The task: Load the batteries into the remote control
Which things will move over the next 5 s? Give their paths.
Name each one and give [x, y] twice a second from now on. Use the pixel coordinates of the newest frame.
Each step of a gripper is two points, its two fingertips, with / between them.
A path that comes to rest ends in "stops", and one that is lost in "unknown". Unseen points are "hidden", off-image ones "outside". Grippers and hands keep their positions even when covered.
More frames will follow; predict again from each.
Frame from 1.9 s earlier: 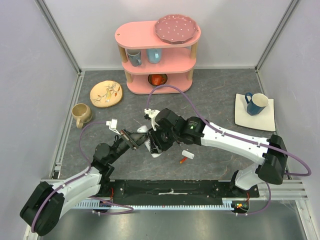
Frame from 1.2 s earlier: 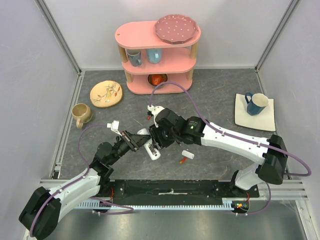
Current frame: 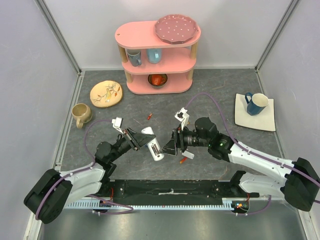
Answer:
white remote control: [153, 144] [153, 144] [153, 144] [153, 144] [151, 143] [150, 147] [151, 148] stops
black battery: [154, 149] [155, 149] [155, 149] [155, 150] [153, 149] [152, 153] [152, 155] stops
robot's left gripper: [155, 135]/[155, 135] [156, 135]/[156, 135] [156, 135]/[156, 135] [156, 135]/[155, 135] [153, 134]/[153, 134] [153, 138]/[153, 138] [154, 140]/[154, 140] stops
robot's right gripper: [160, 151]/[165, 146] [158, 151]/[162, 147] [157, 151]/[161, 148] [158, 146]/[163, 141] [179, 132]/[190, 128] [184, 134]/[192, 131] [188, 130]/[196, 129] [186, 130]/[194, 128] [179, 124]/[191, 121] stops

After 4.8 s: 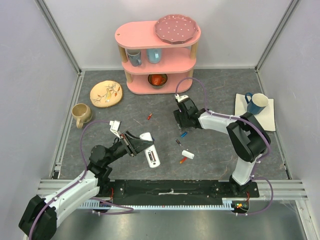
black battery: [151, 157] [151, 157] [151, 157] [151, 157] [150, 158] [148, 160] [147, 161] stops
robot's left gripper: [153, 141]/[153, 142] [153, 141]/[153, 142] [153, 141]/[153, 142] [153, 141]/[153, 142] [153, 142]/[153, 142] [152, 142]/[152, 144] [148, 145]/[148, 147] stops
robot's right gripper: [181, 125]/[190, 122] [181, 124]/[189, 121] [180, 124]/[189, 121] [181, 124]/[189, 121] [183, 124]/[188, 123] [180, 127]/[185, 124] [180, 119]/[181, 113] [176, 119]/[179, 113] [183, 115]/[189, 117] [193, 126]/[196, 131] [195, 126]/[198, 131]

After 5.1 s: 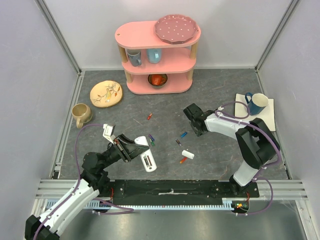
robot's right gripper: [195, 126]/[198, 131] [193, 123]/[199, 132] [192, 113]/[203, 114] [188, 126]/[193, 122] [191, 126]/[195, 124] [191, 127]/[194, 125] [191, 127]/[196, 125] [192, 128]/[194, 127] [191, 127]/[191, 127] [189, 129]/[189, 129] [205, 121]/[205, 121]

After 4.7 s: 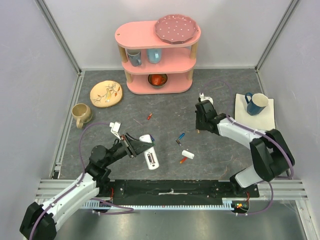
white remote control: [149, 152] [150, 151] [151, 150] [152, 147] stops
orange battery: [198, 130] [197, 122] [185, 122] [171, 129] [163, 139] [158, 151] stops
black battery: [150, 158] [151, 158] [152, 156] [153, 153] stops
robot's left gripper: [153, 143]/[153, 144] [153, 142]/[154, 142] [153, 141]/[154, 141] [155, 138]/[155, 138] stops
robot's right gripper: [199, 126]/[199, 126] [202, 118]/[202, 118] [189, 114]/[189, 114] [172, 119]/[172, 119] [159, 133]/[159, 133] [154, 140]/[154, 140] [154, 144]/[154, 144] [154, 144]/[154, 144] stops

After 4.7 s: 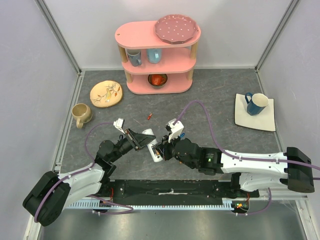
robot's right gripper: [155, 145]/[156, 145] [154, 147]/[157, 145] [155, 145]/[162, 141] [157, 142]/[168, 138] [157, 143]/[166, 142] [154, 144]/[161, 144] [152, 142]/[159, 144] stops

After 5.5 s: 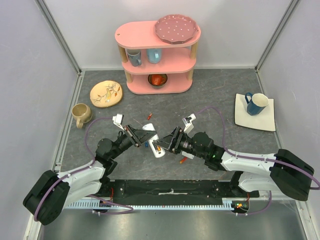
white remote control: [154, 140] [154, 141] [155, 142] [155, 143] [155, 143] [155, 143] [155, 143] [155, 143] [151, 149] stops
orange battery: [158, 147] [158, 148] [158, 149] [158, 148] [159, 149] [159, 149] [158, 149] [158, 149] [154, 155] stops
black battery: [155, 146] [156, 147] [156, 148] [157, 149] [157, 149] [157, 149] [157, 149] [156, 149] [152, 155] stops
robot's left gripper: [156, 131]/[156, 131] [156, 132]/[156, 132] [158, 134]/[158, 134] [158, 134]/[158, 133] [158, 134]/[158, 134] [158, 134]/[158, 134] [159, 133]/[158, 133] [159, 134]/[158, 133] [154, 141]/[154, 141] stops
robot's right gripper: [154, 143]/[158, 146] [154, 145]/[160, 147] [153, 144]/[159, 143] [155, 149]/[159, 148] [156, 146]/[159, 145] [157, 146]/[158, 146] [156, 146]/[161, 145] [166, 131]/[173, 129] [185, 145]/[195, 141] [191, 153]/[198, 151] [190, 156]/[195, 155]

